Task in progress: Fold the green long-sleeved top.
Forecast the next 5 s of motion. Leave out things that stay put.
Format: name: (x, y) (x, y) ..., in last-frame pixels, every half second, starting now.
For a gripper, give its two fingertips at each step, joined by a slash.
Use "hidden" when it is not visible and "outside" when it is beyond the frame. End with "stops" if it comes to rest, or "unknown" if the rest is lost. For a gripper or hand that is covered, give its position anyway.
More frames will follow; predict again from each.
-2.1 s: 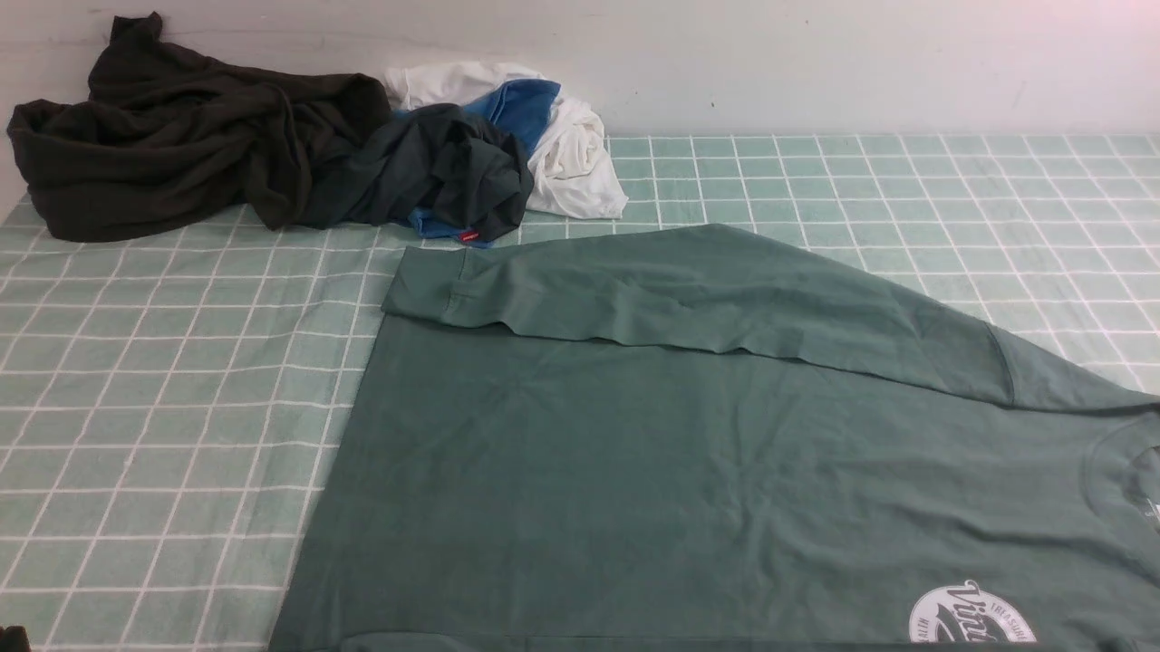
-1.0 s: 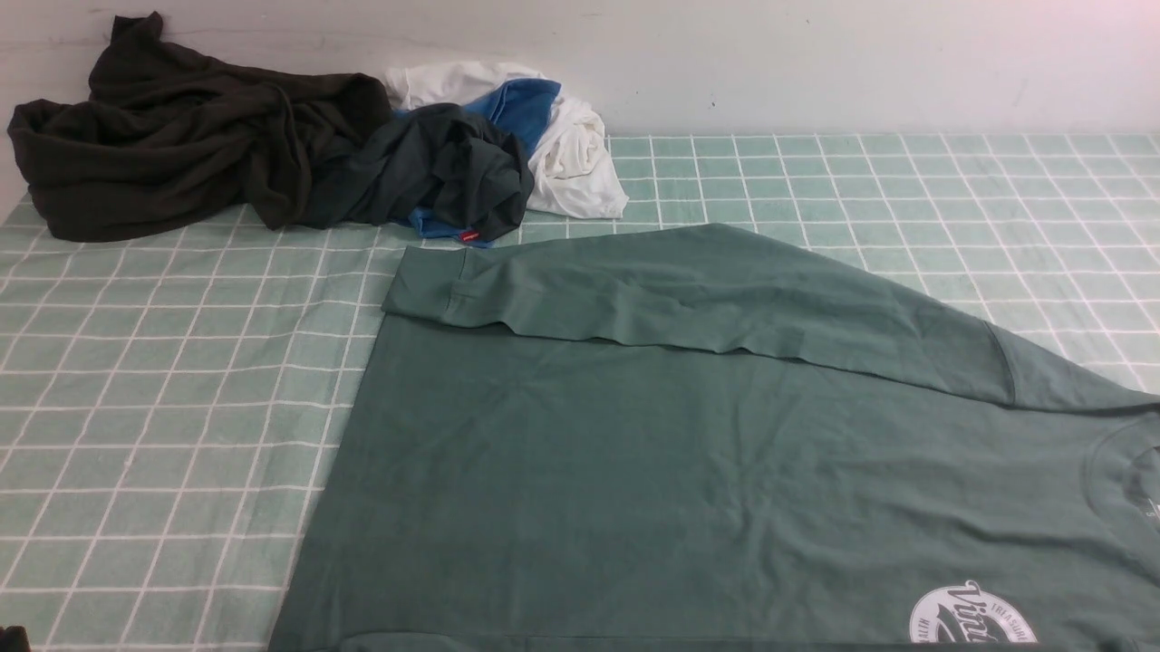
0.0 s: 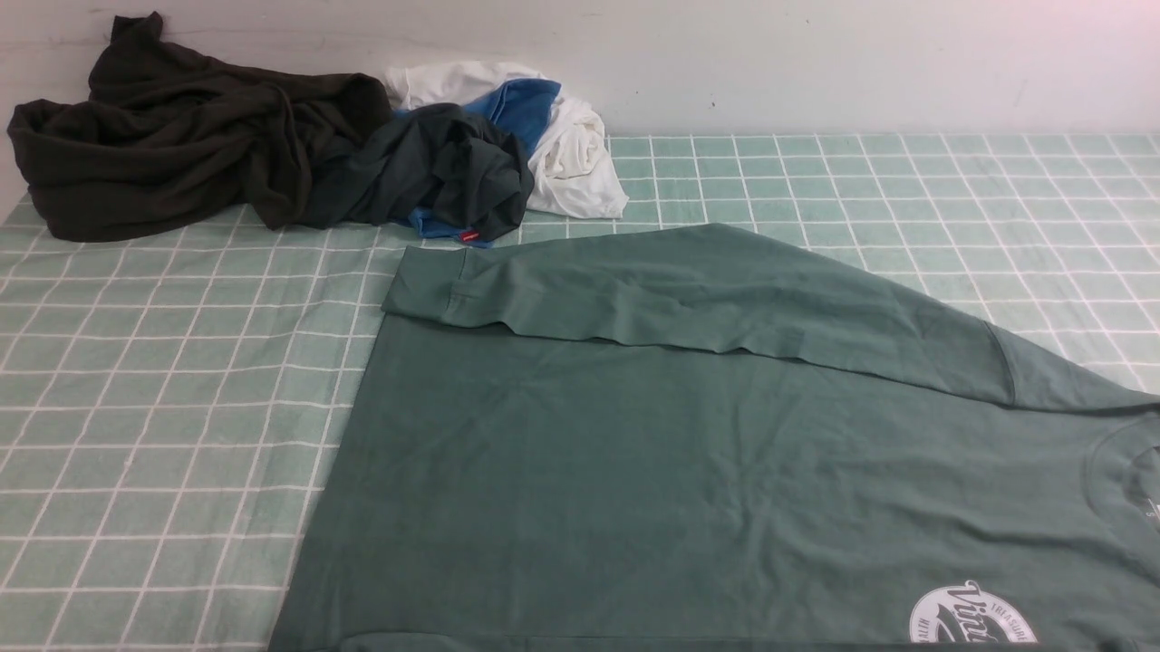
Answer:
robot's left gripper: outside outside outside outside outside (56, 542)/(56, 543) (308, 609)/(323, 632) (354, 647)/outside (416, 455)/(417, 457) (450, 381)/(454, 385) (387, 271)/(440, 294)
robot's right gripper: outside outside outside outside outside (1031, 479)/(1031, 479) (1036, 643)/(1036, 643) (1027, 633)/(1027, 633) (1034, 610)/(1034, 610) (1085, 591)/(1085, 591) (1056, 520)/(1056, 520)

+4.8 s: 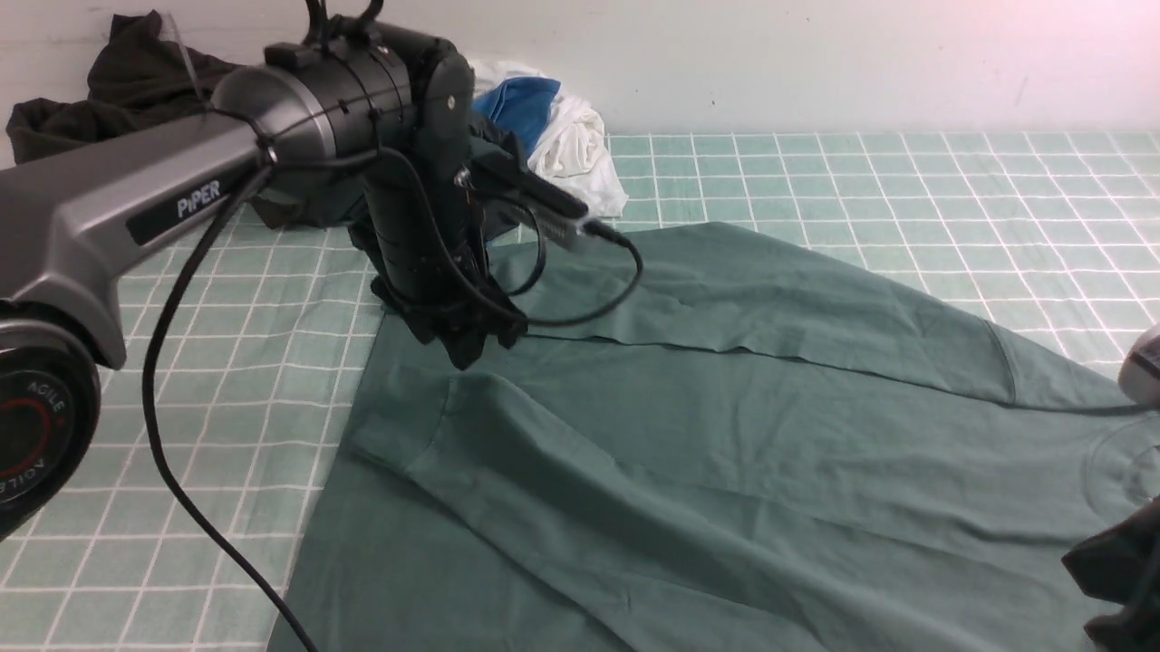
green long-sleeved top: (703, 471) (703, 471) (703, 471) (703, 471) (703, 456) (700, 477) (700, 484) (700, 484) (700, 484) (694, 486) (669, 499)
robot's left gripper: (434, 342)/(464, 364) (369, 287)/(422, 299) (401, 297)/(423, 299) (410, 297)/(411, 297) (465, 157)/(466, 157) (318, 428)/(321, 429) (240, 641)/outside outside outside outside outside
robot's right gripper: (1083, 574)/(1083, 574) (1016, 486)/(1016, 486) (1002, 513)/(1002, 513) (1004, 529)/(1004, 529) (1004, 541)/(1004, 541) (1051, 544)/(1051, 544) outside outside outside outside outside

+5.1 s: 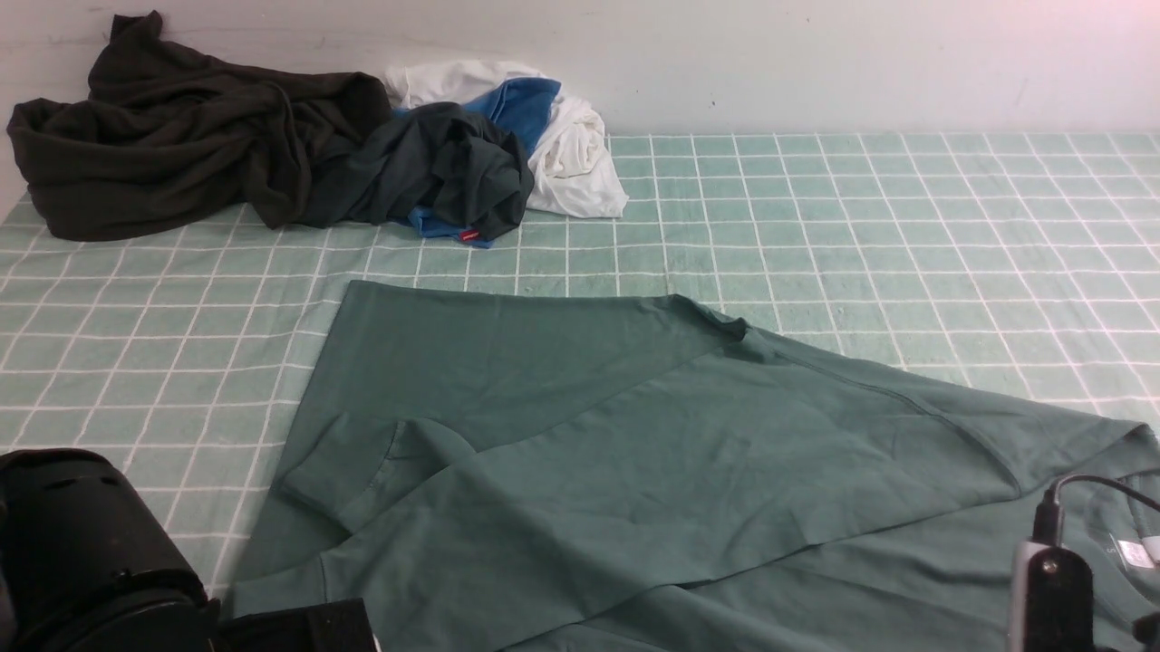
green long-sleeved top: (663, 502) (663, 502) (663, 502) (668, 479) (681, 421) (681, 402) (677, 402) (674, 402) (674, 404) (674, 404) (738, 402)
robot's left gripper: outside outside outside (237, 452)/(239, 455) (317, 264)/(320, 266) (330, 257)/(357, 278) (338, 215)/(366, 231) (357, 339)/(357, 339) (319, 485)/(319, 485) (320, 485)/(320, 485) (310, 428)/(310, 428)
robot's right gripper: outside outside outside (1013, 455)/(1013, 452) (917, 315)/(918, 313) (899, 281)/(924, 264) (728, 323)/(759, 311) (895, 231)/(932, 226) (1123, 385)/outside (1084, 462)/outside outside

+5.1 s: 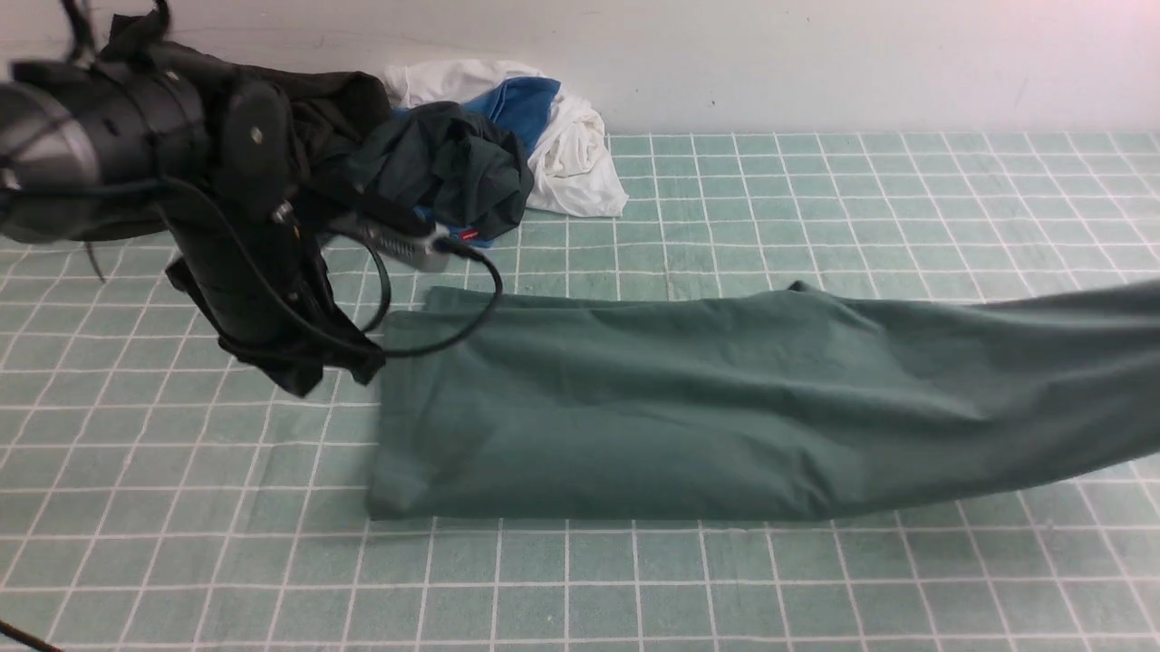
green long-sleeved top: (747, 402) (684, 391) (658, 410) stops
robot's left gripper: (304, 397)/(304, 397) (176, 239)/(176, 239) (64, 331)/(64, 331) outside outside stops
robot's right gripper: outside (762, 139)/(768, 137) (470, 326)/(519, 302) (683, 223)/(709, 205) (1019, 292)/(1020, 291) (1069, 368)/(1069, 368) (1105, 385)/(1105, 385) outside outside stops

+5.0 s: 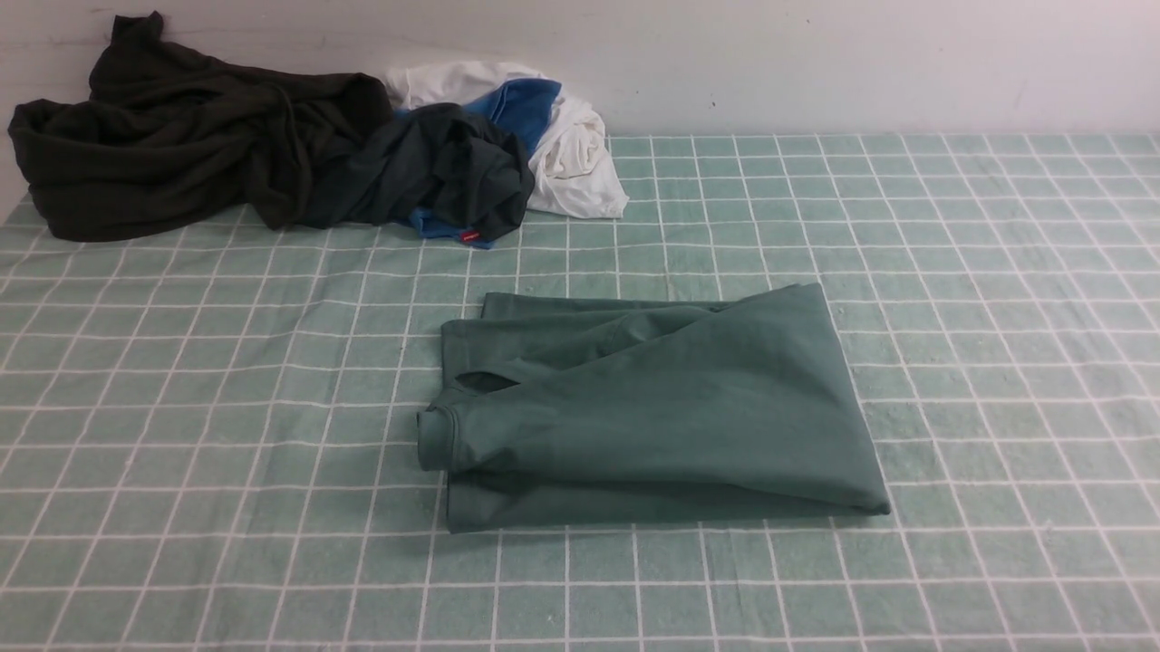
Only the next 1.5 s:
robot's left gripper: outside (10, 601)/(10, 601) (24, 648)/(25, 648) (25, 648)/(25, 648)

